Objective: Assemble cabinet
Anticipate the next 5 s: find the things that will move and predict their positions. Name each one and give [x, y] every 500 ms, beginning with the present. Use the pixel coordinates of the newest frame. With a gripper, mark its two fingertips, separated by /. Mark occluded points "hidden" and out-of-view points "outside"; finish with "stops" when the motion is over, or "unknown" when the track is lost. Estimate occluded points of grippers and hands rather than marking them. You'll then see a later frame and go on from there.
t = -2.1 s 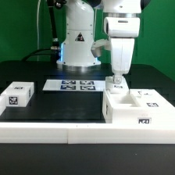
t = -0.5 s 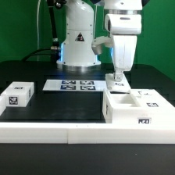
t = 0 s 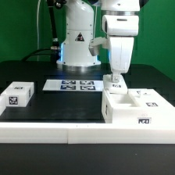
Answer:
white cabinet door with handle: [115, 83] [115, 84] [116, 87] [119, 91] [121, 95] [123, 98] stops
gripper: [115, 81]/[115, 80] [115, 81]/[115, 80] [117, 84]/[116, 83] [116, 84]/[116, 83] [120, 92]/[120, 91] [122, 95]/[122, 94] [124, 96]/[124, 95] [125, 96]/[122, 93] [127, 99]/[120, 91] [122, 82]/[121, 76] [120, 73]/[128, 70]

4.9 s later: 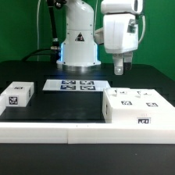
gripper: [120, 74]/[127, 70] [116, 74]/[132, 71] [105, 78]/[137, 74] [108, 82]/[141, 79] [112, 90]/[144, 88] [112, 90]/[144, 88] [111, 102]/[142, 101] [108, 103]/[140, 103] [108, 106]/[140, 105] [110, 107]/[142, 107] [115, 107]/[136, 107]

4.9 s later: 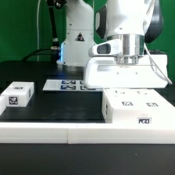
white cabinet door with handle: [124, 99] [124, 98] [124, 97] [125, 93] [125, 89] [124, 88] [124, 88] [122, 87] [123, 87] [126, 92] [127, 97]
white cabinet door with handle: [148, 99] [148, 98] [148, 97] [149, 93] [150, 89] [149, 88] [149, 88] [147, 87] [149, 87] [152, 92] [154, 97]
white cabinet body: [136, 106] [136, 106] [135, 105] [136, 100] [137, 95] [136, 94] [135, 92] [134, 92] [135, 90] [137, 93] [138, 95]
gripper: [115, 107]/[136, 107] [124, 107]/[127, 107] [126, 107]/[126, 107] [128, 93]/[128, 93] [128, 83]/[128, 83] [128, 80]/[128, 80] [127, 71]/[127, 71] [126, 72]/[126, 72] [130, 62]/[131, 62] [130, 61]/[130, 61] [133, 53]/[133, 53]

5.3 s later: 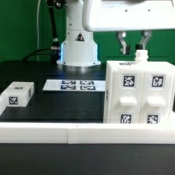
gripper: [132, 54]/[134, 53] [120, 54]/[145, 53] [110, 55]/[146, 54] [105, 61]/[140, 61] [82, 63]/[117, 63] [31, 69]/[65, 70] [18, 69]/[52, 70] outside/[32, 77] outside/[31, 83] [1, 89]/[32, 90] [1, 91]/[33, 92]

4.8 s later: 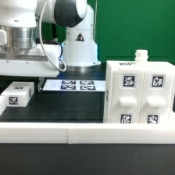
white rectangular cabinet top: [18, 93] [18, 93] [18, 93] [19, 93] [24, 81] [43, 60] [68, 45] [85, 40] [103, 36] [126, 33] [134, 36]
gripper: [1, 91]/[33, 92] [1, 91]/[33, 92] [3, 91]/[31, 92] [6, 91]/[28, 92] [7, 87]/[30, 87] [27, 56]/[51, 56] [55, 44]/[81, 44] [56, 44]/[82, 45] [91, 30]/[119, 31] [117, 26]/[147, 28] [114, 31]/[144, 33]

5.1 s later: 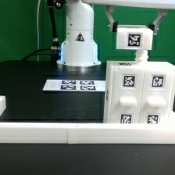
white cabinet door with handle: [127, 100] [127, 100] [127, 100] [124, 99] [124, 99] [125, 99] [127, 100] [130, 101] [132, 101] [132, 101] [129, 101]
white cabinet door with handle: [155, 100] [155, 100] [155, 100] [152, 99] [152, 100] [153, 100] [155, 100] [158, 101] [160, 102] [160, 102] [156, 101]
white cabinet body: [139, 97] [139, 97] [138, 97] [137, 96] [137, 96] [138, 96] [139, 96] [142, 97] [144, 97] [143, 97] [140, 97]
white rectangular cabinet top: [134, 37] [145, 44] [144, 45] [142, 49] [141, 50] [140, 50] [142, 50] [145, 51] [148, 51] [146, 51] [141, 52]
gripper: [118, 32]/[148, 34] [127, 38]/[158, 40] [130, 38]/[162, 40] [124, 44]/[155, 46] [126, 44]/[157, 46] [126, 44]/[157, 46] [128, 44]/[158, 47] [136, 45]/[157, 48] [144, 45]/[151, 48] [149, 45]/[149, 48] [150, 42]/[151, 44]

